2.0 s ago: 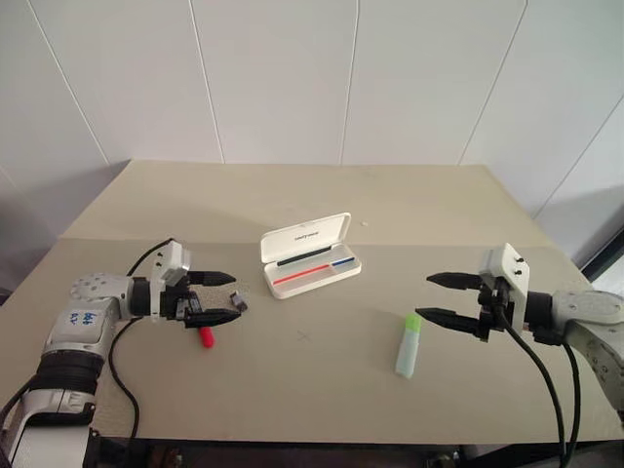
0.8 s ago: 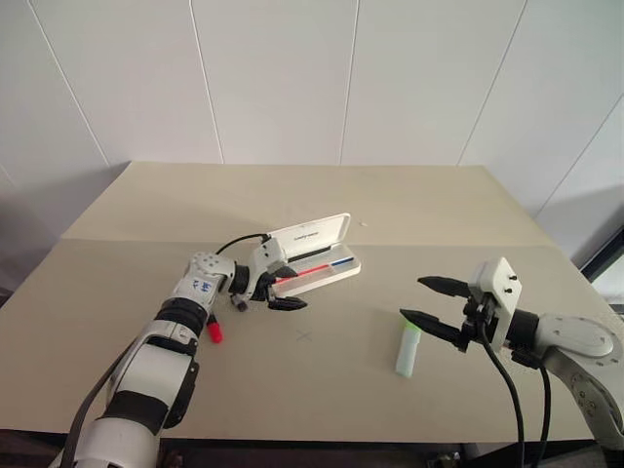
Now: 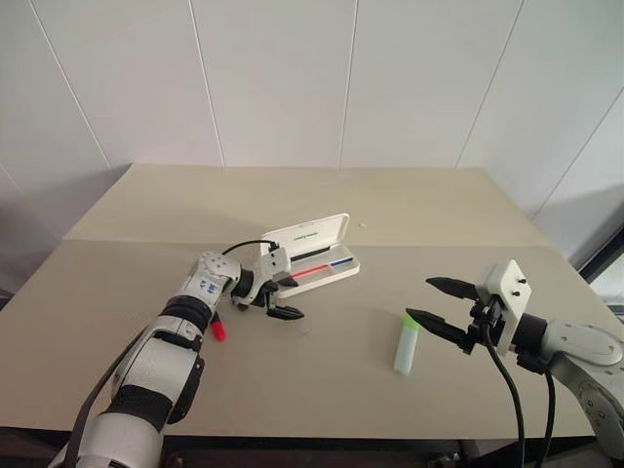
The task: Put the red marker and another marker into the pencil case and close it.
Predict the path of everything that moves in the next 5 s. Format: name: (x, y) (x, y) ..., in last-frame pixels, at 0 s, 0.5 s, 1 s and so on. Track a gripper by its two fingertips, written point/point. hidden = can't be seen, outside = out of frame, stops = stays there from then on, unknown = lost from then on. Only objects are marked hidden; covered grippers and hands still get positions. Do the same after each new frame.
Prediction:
white pencil case: (310, 256) (311, 255) (312, 253) (321, 285) (319, 307) (316, 317) stops
left gripper: (298, 285)/(304, 315) (294, 284)/(299, 303) (289, 285)/(293, 295) (292, 319)/(294, 328) (287, 340)/(289, 349) (291, 342)/(288, 361) (282, 338)/(275, 385) (218, 313)/(239, 351) (180, 310)/(215, 328) (186, 304)/(223, 305) (192, 305)/(223, 305)
right gripper: (425, 280)/(406, 309) (425, 278)/(409, 310) (425, 276)/(414, 312) (430, 284)/(428, 324) (432, 288)/(430, 327) (433, 287)/(430, 326) (433, 286)/(430, 326) (430, 281)/(428, 319) (423, 275)/(423, 312) stops

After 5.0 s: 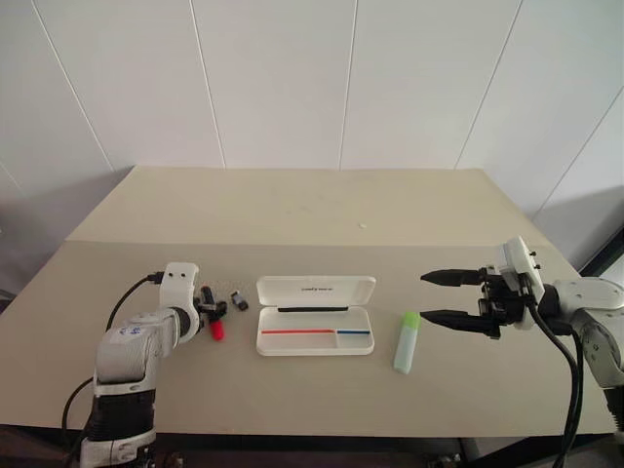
red and black marker: (212, 313) (192, 319) (183, 276) (288, 239) (308, 275) (314, 298) (321, 321) stops
left gripper: (192, 305)/(223, 305) (185, 304)/(201, 306) (185, 261)/(197, 264) (301, 225)/(306, 238) (325, 264)/(329, 278) (334, 290)/(336, 304) (343, 316)/(342, 330) (349, 309)/(347, 354) (347, 311)/(338, 364) (330, 321)/(318, 376) (287, 300)/(277, 351)
right gripper: (420, 278)/(419, 313) (418, 281)/(418, 317) (426, 278)/(426, 315) (425, 274)/(422, 310) (429, 277)/(424, 313) (432, 276)/(427, 313) (436, 276)/(429, 313) (436, 278)/(429, 313) (429, 296)/(415, 326) (410, 319)/(381, 331) (428, 326)/(398, 331)

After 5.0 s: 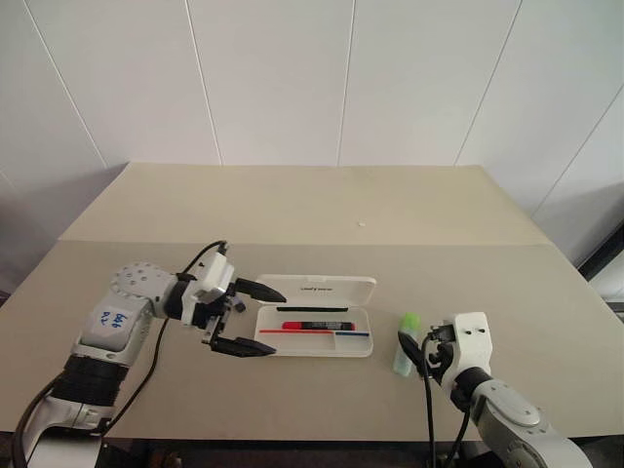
green-capped highlighter: (408, 344) (408, 344) (413, 347) (418, 349) (422, 351) (447, 334) (383, 348) (329, 336) (305, 332) (292, 333) (290, 344)
left gripper: (287, 300)/(277, 351) (261, 292)/(255, 340) (255, 296)/(250, 345) (249, 300)/(244, 351) (245, 303)/(240, 355) (243, 296)/(241, 344) (232, 298)/(231, 347) (222, 302)/(221, 351) (215, 311)/(215, 360) stops
right gripper: (428, 326)/(398, 331) (422, 324)/(392, 329) (424, 326)/(398, 333) (426, 329)/(404, 337) (427, 331)/(409, 340) (439, 318)/(423, 331) (373, 333)/(365, 354) (316, 324)/(309, 346) (291, 321)/(286, 341) (278, 323)/(273, 343) (276, 325)/(272, 348)

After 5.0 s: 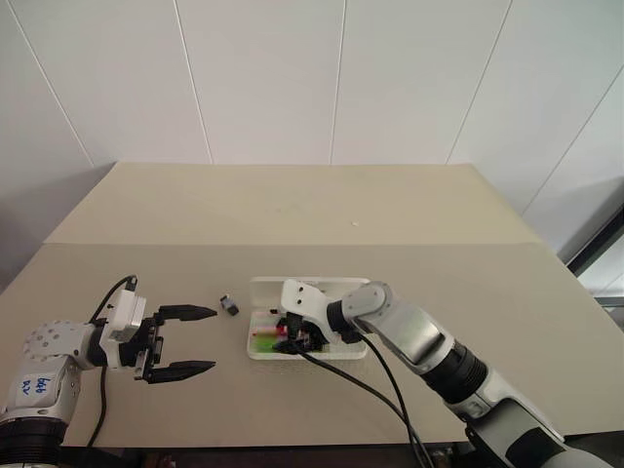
small gray and black eraser: (229, 305) (229, 305) (233, 304) (236, 304) (238, 303) (238, 303) (237, 299) (236, 280) (235, 262) (247, 254) (286, 284)
left gripper: (217, 313)/(216, 364) (215, 313)/(215, 365) (193, 289)/(212, 326) (205, 292)/(229, 323) (216, 292)/(239, 318) (226, 287)/(246, 312) (232, 280)/(251, 304) (238, 264)/(251, 287) (244, 249)/(251, 270) (261, 243)/(263, 264) (303, 273)/(301, 299)
right gripper: (276, 325)/(272, 348) (287, 325)/(279, 365) (340, 329)/(338, 369) (361, 321)/(357, 360) (373, 315)/(366, 352) (373, 313)/(365, 350) (374, 311)/(365, 346) (375, 309)/(365, 343) (376, 306)/(365, 341) (379, 305)/(369, 341) (388, 307)/(378, 342)

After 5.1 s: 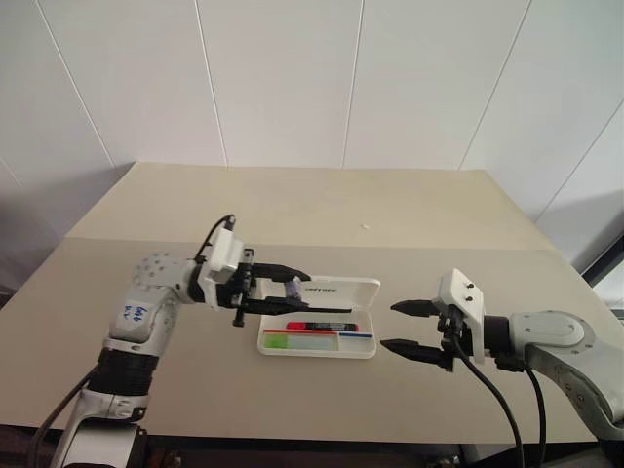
small gray and black eraser: (293, 291) (341, 331) (349, 332) (351, 334) (350, 337) (349, 338) (349, 338) (350, 339) (355, 342) (369, 343) (368, 343)
left gripper: (311, 279)/(309, 306) (359, 323)/(357, 349) (363, 324)/(365, 347) (364, 321)/(368, 348) (364, 317)/(368, 356) (367, 318)/(370, 364) (370, 325)/(371, 371) (354, 327)/(356, 372) (359, 333)/(356, 377) (372, 319)/(376, 365) (355, 308)/(357, 355)
right gripper: (390, 307)/(380, 342) (407, 320)/(396, 354) (414, 325)/(401, 359) (415, 324)/(403, 358) (415, 321)/(403, 355) (415, 319)/(402, 354) (414, 319)/(401, 354) (414, 320)/(401, 354) (414, 319)/(401, 353) (413, 318)/(398, 352) (404, 318)/(390, 349)

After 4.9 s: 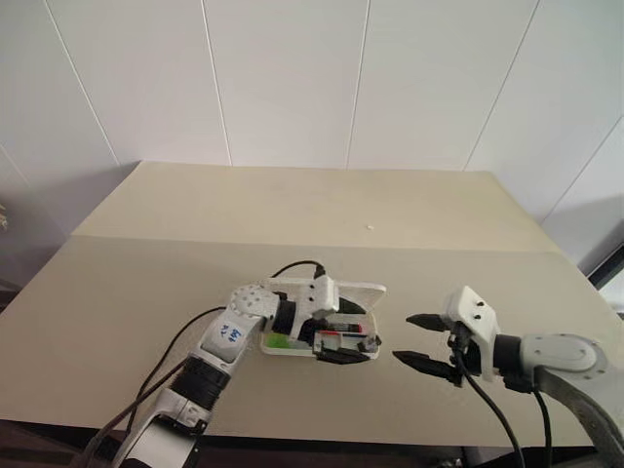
white pencil case: (323, 320) (316, 318) (316, 318) (316, 318) (316, 318) (316, 318) (316, 318) (316, 318) (316, 320) (316, 329) (316, 331)
small gray and black eraser: (369, 343) (365, 343) (360, 344) (358, 345) (356, 346) (356, 346) (356, 346) (356, 346) (356, 346) (356, 346) hidden
left gripper: (367, 312)/(371, 358) (310, 292)/(302, 343) (280, 266)/(277, 310) (261, 250)/(264, 289) (252, 231)/(258, 267) (251, 239)/(255, 264) (254, 255)/(254, 259) (270, 259)/(270, 262) (285, 277)/(285, 280) (297, 301)/(295, 305) (296, 320)/(293, 324)
right gripper: (406, 320)/(392, 352) (400, 311)/(382, 338) (400, 312)/(383, 340) (408, 314)/(392, 343) (411, 312)/(397, 342) (419, 310)/(404, 341) (425, 303)/(410, 336) (435, 282)/(423, 316) stops

